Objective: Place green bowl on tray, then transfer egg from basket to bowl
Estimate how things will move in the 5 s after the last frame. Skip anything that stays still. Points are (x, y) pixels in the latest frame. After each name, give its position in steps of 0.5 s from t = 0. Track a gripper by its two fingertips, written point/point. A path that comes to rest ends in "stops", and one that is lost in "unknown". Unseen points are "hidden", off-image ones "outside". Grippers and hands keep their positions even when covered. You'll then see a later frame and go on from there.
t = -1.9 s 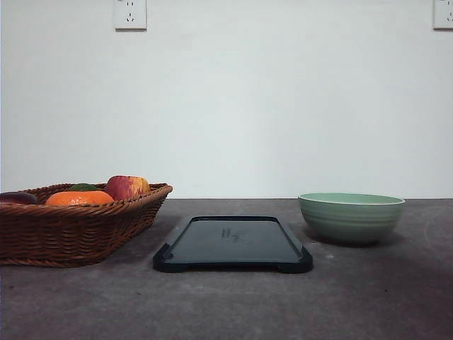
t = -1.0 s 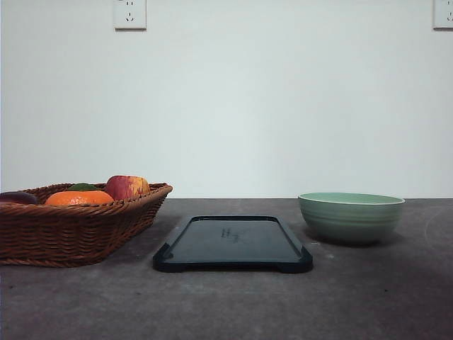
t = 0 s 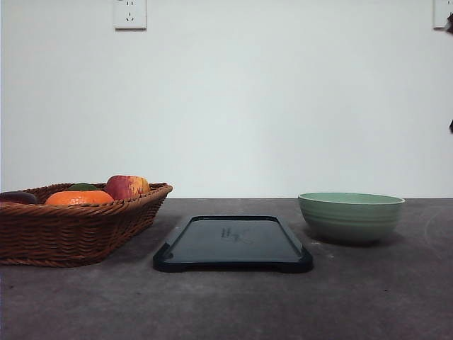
green bowl: (351, 218) (351, 218) (351, 218) (351, 218) (351, 218) (354, 200) (320, 138) (256, 155) (231, 182) (232, 206) (232, 214)
robot's left gripper: outside (21, 136)/(22, 135) (14, 138)/(38, 125) stops
robot's right gripper: (449, 130)/(450, 130) (418, 152)/(419, 152) (407, 147)/(431, 158) (394, 156)/(415, 164) (388, 198)/(406, 204) (399, 209)/(399, 209) (350, 126)/(350, 126) (280, 137)/(280, 137) (268, 183)/(268, 183) (266, 203)/(266, 203) (269, 204)/(269, 204)

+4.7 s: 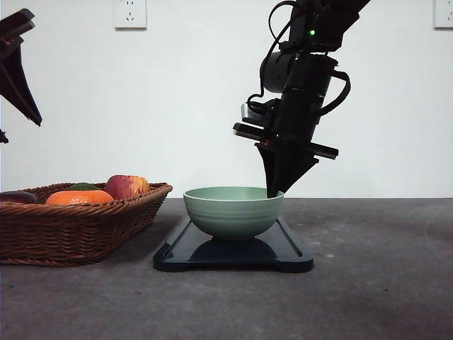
robot's left gripper: (14, 137)/(38, 125) (14, 137)/(38, 125) (14, 137)/(38, 125) (14, 137)/(38, 125) (14, 137)/(38, 125) (24, 136)/(51, 122) (53, 135)/(79, 124) (76, 175)/(100, 171) (76, 213)/(100, 211) (80, 221)/(95, 219) (80, 219)/(94, 218)
robot's right gripper: (268, 203)/(268, 203) (265, 206)/(269, 207) (261, 179)/(275, 182) (257, 117)/(270, 122) (310, 142)/(325, 146) (380, 127)/(396, 131) (387, 110)/(403, 114) (384, 106)/(401, 110) (375, 90)/(391, 94) stops

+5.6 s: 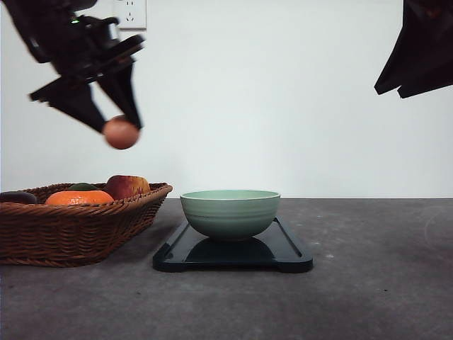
brown egg: (121, 132) (193, 112) (217, 156) (229, 193) hidden hidden hidden hidden hidden hidden hidden
robot's left gripper: (126, 136)/(138, 131) (203, 109)/(215, 104) (224, 165)/(236, 162) (234, 201)/(247, 200) (236, 216)/(258, 214) (238, 188)/(261, 185) (207, 150)/(227, 139) (129, 105)/(150, 92) (40, 135)/(66, 121) (31, 159)/(31, 159) (31, 159)/(31, 159)
robot's right gripper: (375, 90)/(391, 94) (375, 90)/(391, 94) (376, 91)/(392, 95) (379, 97)/(395, 100) (379, 97)/(395, 101) (380, 99)/(396, 103) (380, 99)/(396, 103) (380, 99)/(396, 103) (380, 99)/(396, 103) (386, 104)/(387, 104) (378, 91)/(380, 92)

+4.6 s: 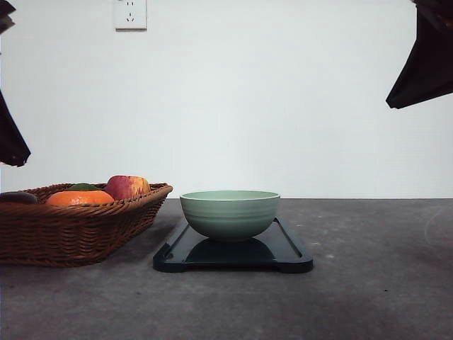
robot's left gripper: (31, 159)/(31, 159) (30, 157)/(30, 157) outside outside outside stops
robot's right gripper: (385, 103)/(386, 104) (378, 91)/(380, 92) (378, 91)/(380, 92) (378, 91)/(380, 92) (378, 89)/(379, 89) (378, 89)/(379, 90) outside outside stops

